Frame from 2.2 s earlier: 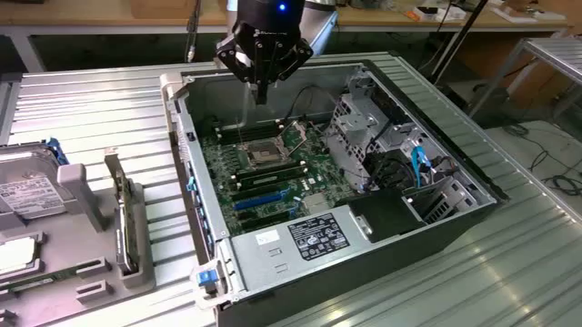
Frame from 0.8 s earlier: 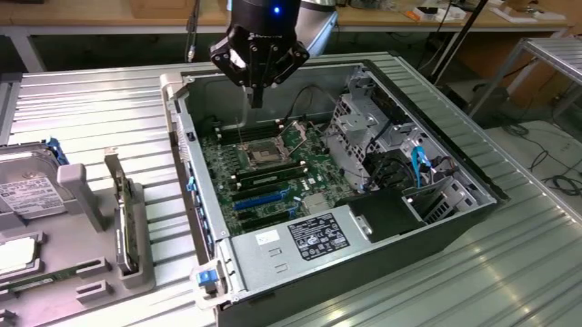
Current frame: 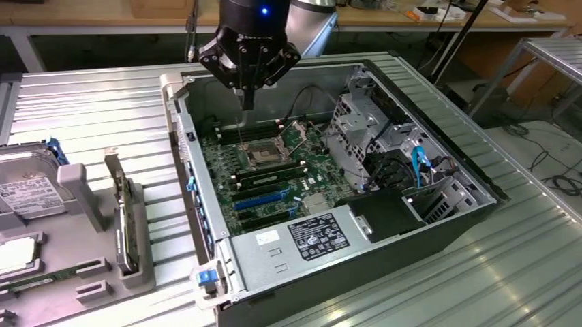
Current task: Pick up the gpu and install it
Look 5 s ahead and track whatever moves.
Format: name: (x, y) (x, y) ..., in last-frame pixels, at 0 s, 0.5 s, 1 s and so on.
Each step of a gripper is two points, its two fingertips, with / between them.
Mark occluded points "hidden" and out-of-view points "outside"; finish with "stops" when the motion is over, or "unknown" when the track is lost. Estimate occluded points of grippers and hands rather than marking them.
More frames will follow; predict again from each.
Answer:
gripper: (248, 105)/(248, 105) (242, 106)/(242, 106) (238, 107)/(238, 107) (235, 107)/(234, 107) (229, 108)/(229, 108) (225, 109)/(225, 109) (223, 110)/(222, 110) (220, 110)/(220, 110) (217, 111)/(216, 111) (213, 112)/(212, 112) (208, 113)/(208, 113)

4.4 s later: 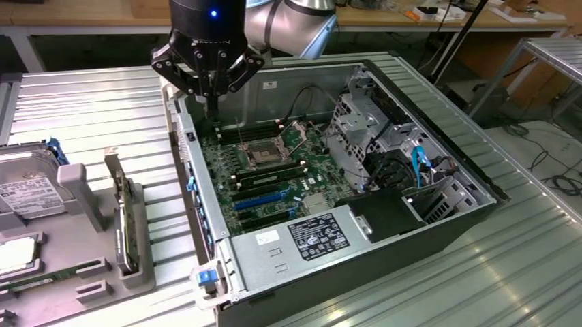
gripper: (214, 112)/(213, 112) (209, 113)/(209, 113) (205, 114)/(205, 114) (199, 115)/(199, 115) (194, 116)/(193, 116) (188, 117)/(188, 117) (182, 118)/(181, 118) (176, 119)/(176, 119) (168, 121)/(167, 121) (162, 122)/(161, 122) (155, 123)/(155, 123)

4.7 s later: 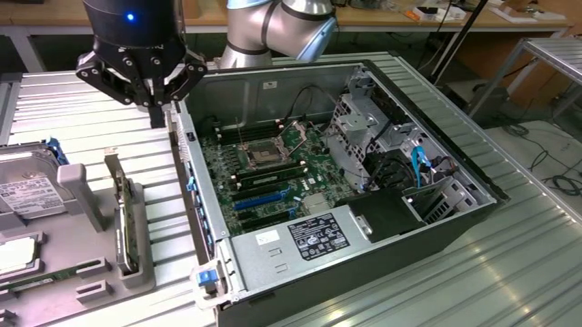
gripper: (159, 122)/(158, 122) (152, 123)/(151, 124) (145, 125)/(144, 125) (135, 126)/(135, 126) (127, 128)/(127, 128) (121, 129)/(120, 129) (116, 130)/(115, 130) (109, 131)/(108, 131) (101, 132)/(101, 132) (95, 133)/(94, 133) (95, 133)/(94, 133)

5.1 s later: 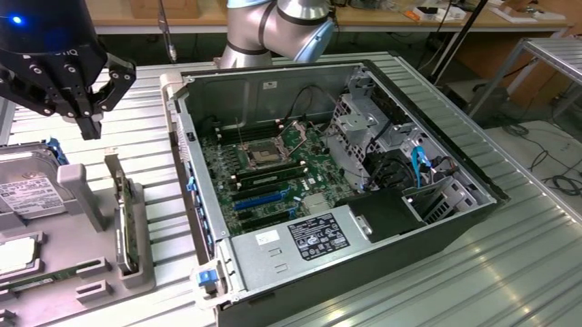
gripper: (95, 133)/(94, 133) (95, 133)/(94, 133) (97, 133)/(92, 134) (112, 131)/(76, 135) (113, 131)/(75, 135) (113, 131)/(75, 135) (113, 131)/(75, 135) (113, 132)/(75, 136) (113, 133)/(76, 137) stops

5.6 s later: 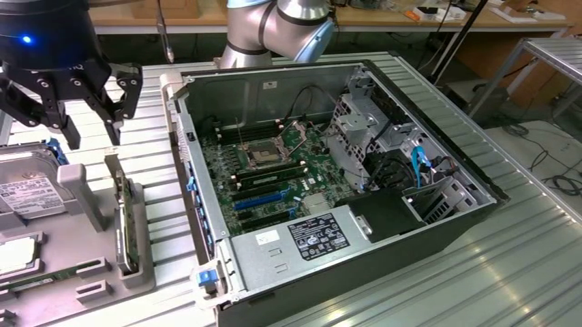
gripper: (116, 139)/(79, 143) (116, 141)/(80, 145) (117, 143)/(81, 147) (118, 145)/(82, 149) (118, 146)/(83, 150) (119, 148)/(84, 152) (119, 150)/(85, 154) (120, 151)/(85, 155) (121, 153)/(86, 157) (121, 156)/(87, 160) (122, 161)/(87, 166)

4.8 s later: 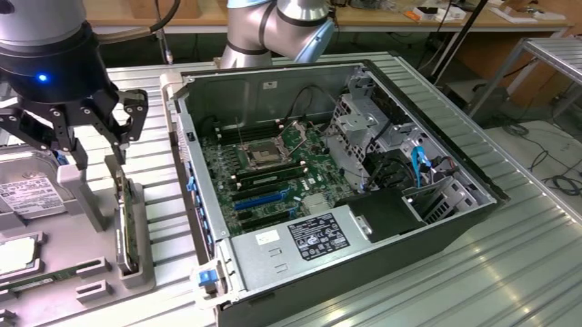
gripper: (122, 159)/(87, 164) (122, 165)/(87, 170) (123, 170)/(87, 175) (123, 174)/(87, 179) (124, 180)/(87, 185) (124, 185)/(87, 190) (124, 187)/(87, 193) (125, 188)/(88, 194) (126, 191)/(90, 197) stops

